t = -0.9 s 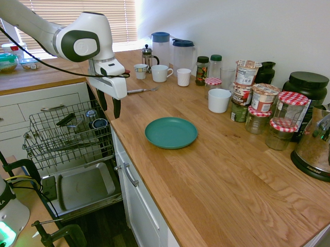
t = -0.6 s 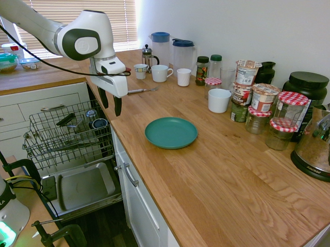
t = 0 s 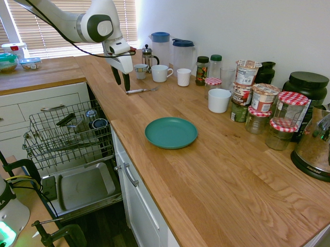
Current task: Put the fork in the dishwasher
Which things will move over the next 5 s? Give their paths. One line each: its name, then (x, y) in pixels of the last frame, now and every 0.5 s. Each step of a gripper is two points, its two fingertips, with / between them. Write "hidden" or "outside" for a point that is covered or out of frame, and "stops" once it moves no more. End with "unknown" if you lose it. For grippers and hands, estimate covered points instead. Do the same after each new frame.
silver fork with white handle: (140, 91) (140, 91) (140, 91) (140, 91) (140, 91) (140, 91) (141, 91) (141, 91) (131, 79) (108, 77) (90, 84)
gripper: (127, 91)/(119, 85) (137, 82)/(132, 77) (141, 87)/(138, 82) (143, 92)/(140, 87) (143, 93)/(140, 88) (143, 93)/(140, 88) (143, 91)/(142, 88) (143, 90)/(143, 89) (140, 75)/(139, 74) (110, 72)/(109, 72) (94, 82)/(94, 82)

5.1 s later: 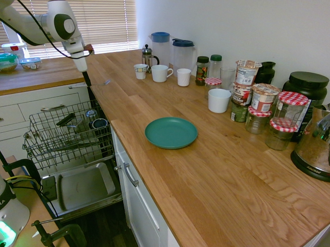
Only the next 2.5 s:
silver fork with white handle: (88, 85) (67, 105) (67, 119) (68, 133) (69, 142) (70, 147)
gripper: (90, 84)/(90, 84) (69, 102)/(69, 101) (67, 121)/(67, 121) (69, 135)/(69, 135) (71, 139)/(71, 139) (73, 140)/(72, 138)

